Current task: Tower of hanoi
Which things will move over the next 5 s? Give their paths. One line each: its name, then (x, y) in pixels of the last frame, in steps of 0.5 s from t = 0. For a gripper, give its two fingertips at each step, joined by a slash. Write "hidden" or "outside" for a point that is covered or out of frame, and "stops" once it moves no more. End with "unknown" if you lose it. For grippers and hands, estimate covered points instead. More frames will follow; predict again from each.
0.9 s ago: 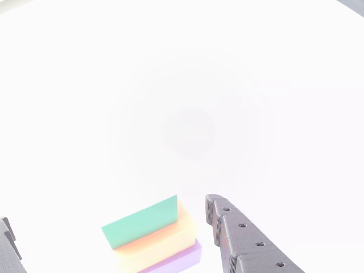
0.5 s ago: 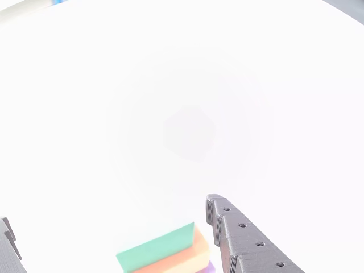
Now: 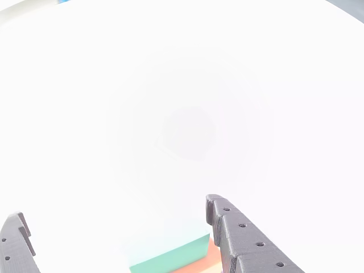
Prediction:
green block: (160, 230) (164, 229) (167, 218) stops
robot gripper: (19, 214)/(212, 197) (76, 202)/(212, 197) (120, 198)/(213, 197) stops

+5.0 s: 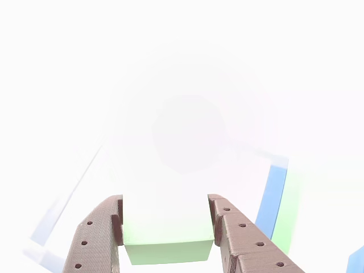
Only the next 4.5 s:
green block: (167, 218) (167, 218) (156, 223) (157, 239) (144, 231) (107, 171) (76, 112) (56, 98) (29, 119) (0, 168)
robot gripper: (120, 198)/(213, 197) (120, 198)/(213, 197) (106, 198)/(212, 197) (74, 202)/(212, 197) (66, 202)/(212, 197) (112, 199)/(211, 197) (163, 199)/(211, 197) (176, 200)/(211, 197) (134, 197)/(211, 197) (47, 205)/(211, 197)

